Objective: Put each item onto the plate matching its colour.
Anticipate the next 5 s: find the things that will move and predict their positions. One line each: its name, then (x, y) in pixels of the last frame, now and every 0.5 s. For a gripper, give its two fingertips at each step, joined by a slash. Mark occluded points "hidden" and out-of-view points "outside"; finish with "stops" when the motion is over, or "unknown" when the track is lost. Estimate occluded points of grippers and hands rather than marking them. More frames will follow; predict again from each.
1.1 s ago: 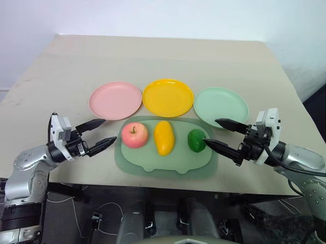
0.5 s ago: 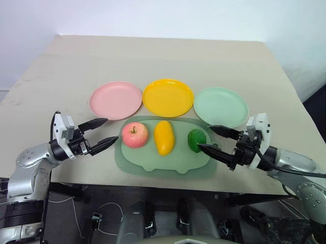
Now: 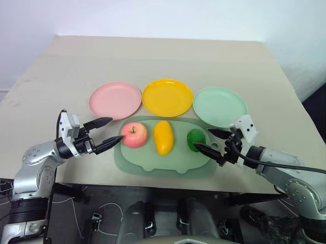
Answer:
green lime: (197, 140) (200, 126) (205, 108) (222, 103) (216, 103) (216, 103) (215, 102) (214, 102) (213, 102) hidden hidden
yellow mango: (164, 137) (163, 137) (163, 137) (163, 137) (163, 137) (163, 137) (161, 137) (159, 136) (161, 122) (163, 98) (157, 96)
pink apple: (134, 135) (133, 135) (133, 135) (133, 135) (133, 135) (133, 135) (132, 135) (130, 136) (128, 136) (127, 136) (125, 137)
left gripper: (113, 118)/(123, 136) (113, 118)/(123, 136) (113, 118)/(124, 135) (111, 120)/(123, 137) (110, 120)/(121, 137) (110, 117)/(122, 135) (110, 118)/(122, 136) (110, 118)/(122, 137) (110, 119)/(121, 138) (107, 119)/(120, 138) (106, 122)/(119, 140)
right gripper: (207, 129)/(193, 144) (208, 119)/(195, 131) (210, 108)/(198, 117) (224, 97)/(214, 108) (238, 89)/(219, 102) (192, 112)/(176, 120) (175, 122)/(161, 130) (167, 127)/(153, 136) (167, 116)/(155, 125) (168, 93)/(156, 100) (164, 89)/(150, 99)

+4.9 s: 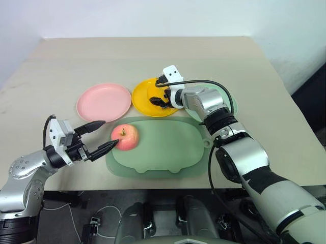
green lime: hidden hidden (212, 101) (214, 102) (218, 103) stops
yellow mango: (157, 96) (157, 96) (160, 97) (162, 97) (166, 97) stops
pink apple: (125, 137) (125, 137) (128, 136) (130, 135) (135, 134) (129, 124) (115, 92) (113, 92) (116, 95) stops
left gripper: (106, 121)/(119, 139) (104, 123)/(118, 141) (106, 123)/(119, 142) (120, 121)/(131, 139) (131, 120)/(141, 138) (123, 112)/(133, 126) (108, 82)/(122, 90) (106, 84)/(121, 89) (103, 86)/(121, 93) (105, 91)/(122, 102) (109, 102)/(124, 116)
right gripper: (163, 91)/(149, 100) (166, 82)/(151, 94) (187, 105)/(176, 121) (190, 113)/(178, 131) (195, 106)/(181, 123) (197, 107)/(183, 123) (195, 108)/(181, 124) (195, 107)/(181, 123) (196, 107)/(181, 123) (200, 109)/(185, 125) (204, 113)/(189, 129)

